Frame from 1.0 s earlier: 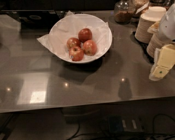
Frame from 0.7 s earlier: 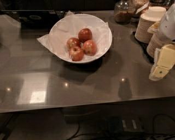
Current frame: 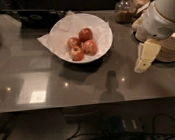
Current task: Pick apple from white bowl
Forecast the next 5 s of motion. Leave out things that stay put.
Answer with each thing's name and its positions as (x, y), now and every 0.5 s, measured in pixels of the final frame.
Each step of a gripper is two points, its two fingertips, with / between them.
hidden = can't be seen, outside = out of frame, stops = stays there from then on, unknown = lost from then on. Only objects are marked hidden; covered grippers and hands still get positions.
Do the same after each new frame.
robot gripper: (138, 71)/(133, 26) (124, 65)/(117, 24) (115, 63)/(107, 24) (110, 59)/(103, 22) (102, 54)/(97, 21) (97, 51)/(92, 23) (93, 50)/(90, 24) (91, 51)/(89, 27) (89, 51)/(88, 33) (89, 53)/(89, 35) (90, 54)/(91, 36)

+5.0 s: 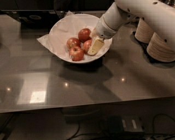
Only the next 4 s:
red apple: (90, 48) (89, 47) (89, 47) (89, 47) (89, 47) (91, 46) (93, 42) (96, 38) (96, 34)
red and yellow apple: (85, 35) (84, 35) (83, 36) (83, 36) (82, 37) (83, 37) (84, 39) (87, 44) (87, 46)
robot gripper: (90, 54)/(91, 36) (89, 54)/(91, 38) (89, 55)/(91, 39) (88, 55)/(91, 40) (88, 56)/(91, 40) (89, 54)/(92, 39) (91, 50)/(95, 35) (94, 47)/(97, 31) (94, 45)/(97, 27)

